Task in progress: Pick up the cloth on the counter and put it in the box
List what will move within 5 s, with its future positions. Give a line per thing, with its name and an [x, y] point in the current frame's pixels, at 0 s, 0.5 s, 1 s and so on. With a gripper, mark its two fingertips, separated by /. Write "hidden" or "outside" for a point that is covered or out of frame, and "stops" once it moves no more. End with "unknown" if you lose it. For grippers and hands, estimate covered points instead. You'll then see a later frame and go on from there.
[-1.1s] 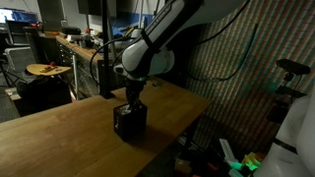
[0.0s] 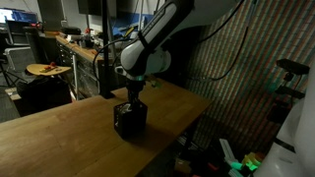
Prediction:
gripper: [131, 110]/[132, 114] [131, 109]/[132, 113] [128, 106]/[128, 107] [128, 102]/[129, 107] [128, 98]/[129, 103] [128, 90]/[128, 92] [130, 92]/[130, 93] [135, 98]/[134, 98] [134, 97]/[133, 97] [132, 94]/[131, 94] [130, 95]/[130, 95]

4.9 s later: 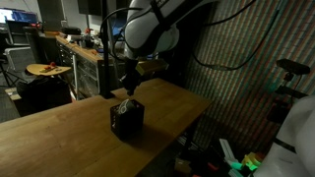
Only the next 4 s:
gripper: [131, 94]/[130, 94] [127, 98]/[127, 98] [126, 104]/[126, 104] [129, 107]/[129, 107] [131, 116]/[130, 117] [130, 121]/[129, 121] [130, 120]/[129, 120] [135, 117]/[135, 117] [138, 104]/[138, 104]

